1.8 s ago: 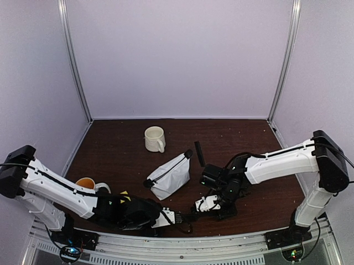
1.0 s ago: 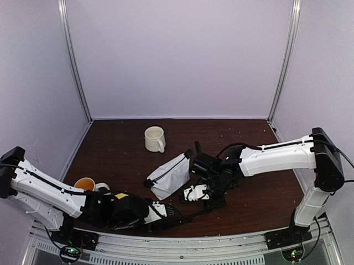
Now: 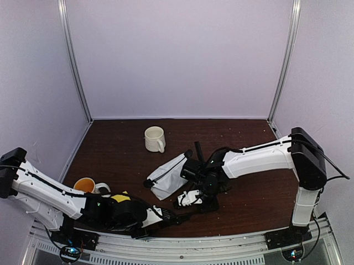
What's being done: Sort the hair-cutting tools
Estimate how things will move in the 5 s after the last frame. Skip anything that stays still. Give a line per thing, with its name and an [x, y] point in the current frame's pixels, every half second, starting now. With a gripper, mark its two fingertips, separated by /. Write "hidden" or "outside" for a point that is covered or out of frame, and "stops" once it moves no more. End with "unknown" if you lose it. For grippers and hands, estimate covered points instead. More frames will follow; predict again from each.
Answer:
black comb with handle: [183, 218] [183, 231] [183, 230] [184, 230] [184, 230] [184, 230] [184, 228] [187, 227] [187, 227] [185, 227] [184, 228]
robot's left gripper: [153, 212]/[158, 229] [154, 218]/[157, 233] [169, 229]/[165, 247] [169, 234]/[161, 249] [171, 236]/[163, 250] [171, 241]/[167, 248] [162, 235]/[162, 235] [163, 227]/[161, 236] [169, 232]/[164, 242] [169, 232]/[165, 240] [168, 227]/[166, 240]
robot's right gripper: [202, 214]/[202, 213] [202, 222]/[202, 222] [201, 223]/[201, 222] [201, 223]/[201, 222] [201, 223]/[201, 222] [203, 223]/[203, 222] [203, 223]/[203, 222] [210, 219]/[209, 216] [204, 220]/[205, 218] [201, 223]/[201, 221] [201, 224]/[201, 222]

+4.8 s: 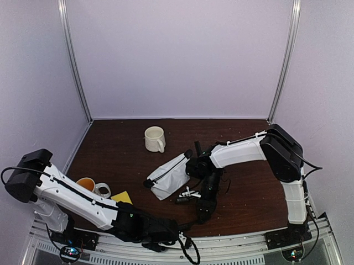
robot's left gripper: [169, 228]/[166, 240] [166, 226]/[166, 240] [166, 230]/[166, 239] [167, 226]/[167, 229] [159, 219]/[160, 231] [160, 214]/[160, 228] [161, 214]/[162, 228] [162, 212]/[164, 226] [162, 213]/[164, 228] [158, 211]/[161, 226] [156, 213]/[160, 227]
robot's right gripper: [201, 224]/[201, 221] [202, 226]/[202, 224] [209, 229]/[208, 228] [217, 212]/[216, 212] [224, 199]/[223, 197] [211, 212]/[212, 207] [209, 217]/[209, 211] [215, 222]/[213, 211] [213, 228]/[210, 216] [210, 223]/[209, 218] [208, 223]/[207, 219]

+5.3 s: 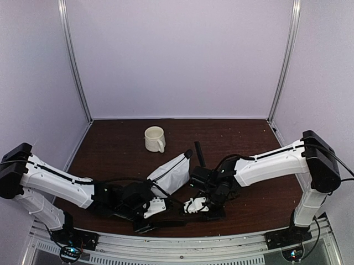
robot's left gripper: [156, 214]/[159, 228] [155, 214]/[159, 229] [155, 215]/[159, 228] [156, 215]/[160, 226] [156, 215]/[160, 226] [154, 214]/[158, 226] [149, 209]/[156, 220] [153, 213]/[159, 220] [157, 212]/[162, 219] [155, 211]/[161, 220] [147, 217]/[153, 225]
robot's right gripper: [207, 222]/[206, 219] [206, 222]/[206, 221] [205, 224]/[204, 216] [210, 221]/[208, 213] [210, 219]/[209, 211] [208, 219]/[207, 210] [202, 218]/[201, 217] [201, 218]/[200, 216] [209, 216]/[209, 210] [212, 214]/[211, 212] [210, 215]/[210, 213]

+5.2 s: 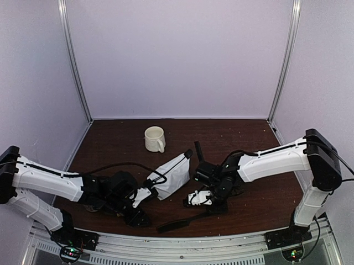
black comb with handle: [184, 222] [183, 222] [183, 221] [185, 223] [183, 223] [184, 223] [182, 225] [183, 227] [183, 223] [184, 205] [188, 200]
robot's left gripper: [145, 217]/[150, 224] [147, 223]/[154, 231] [153, 226]/[160, 231] [161, 226]/[167, 230] [162, 226]/[169, 232] [153, 224]/[160, 237] [152, 228]/[157, 242] [155, 232]/[158, 240] [156, 233]/[156, 234] [159, 211]/[159, 212] [165, 208]/[166, 208]
robot's right gripper: [209, 214]/[209, 211] [210, 217]/[209, 209] [209, 216]/[209, 209] [208, 216]/[208, 210] [204, 217]/[204, 211] [201, 219]/[201, 213] [201, 220]/[200, 215] [201, 220]/[200, 215] [218, 210]/[217, 204] [221, 191]/[218, 182] [217, 194]/[213, 186]

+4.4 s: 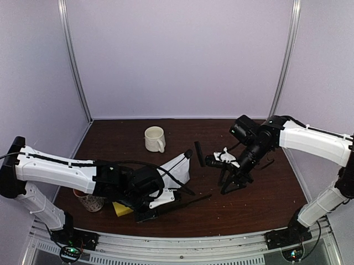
black comb with handle: [183, 205] [187, 200] [189, 197] [197, 190] [205, 182] [211, 180] [212, 182] [212, 182] [210, 182] stops
robot's left gripper: [158, 213]/[158, 214] [165, 208]/[165, 208] [166, 205]/[166, 206] [161, 192]/[165, 203] [165, 157]/[173, 166] [161, 166]/[168, 175] [160, 167]/[166, 176] [160, 165]/[166, 174] [159, 164]/[165, 173] [162, 167]/[167, 176] [162, 166]/[164, 169]
robot's right gripper: [222, 193]/[219, 185] [217, 194]/[213, 186] [213, 190]/[212, 188] [215, 185]/[215, 185] [229, 174]/[229, 173] [236, 175]/[236, 174] [235, 176]/[235, 175] [235, 175]/[235, 174] [234, 175]/[234, 175] stops

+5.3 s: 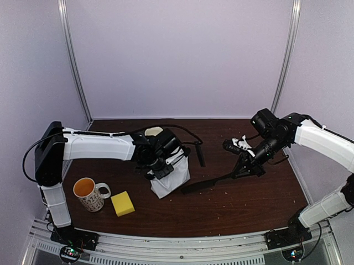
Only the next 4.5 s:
black comb with handle: [209, 183] [211, 179] [218, 174] [223, 176] [220, 178] [209, 178] [202, 179] [201, 181] [201, 182] [202, 184]
white zippered pouch: [170, 174] [177, 175] [189, 187] [198, 194] [201, 192] [201, 191] [199, 191] stops
robot's left gripper: [164, 167]/[164, 167] [171, 162]/[171, 163] [187, 173]/[188, 173] [199, 181]/[199, 181] [195, 173]/[198, 179] [171, 167]/[176, 174] [165, 175]/[170, 181] [166, 174]/[171, 180] [176, 169]/[180, 177] [199, 168]/[201, 178]
robot's right gripper: [232, 177]/[232, 176] [235, 173]/[235, 172] [244, 168]/[244, 168] [249, 170]/[249, 169] [240, 172]/[240, 171] [229, 171]/[229, 170] [219, 177]/[219, 176] [216, 177]/[216, 176] [214, 180]/[214, 178] [230, 172]/[231, 163]

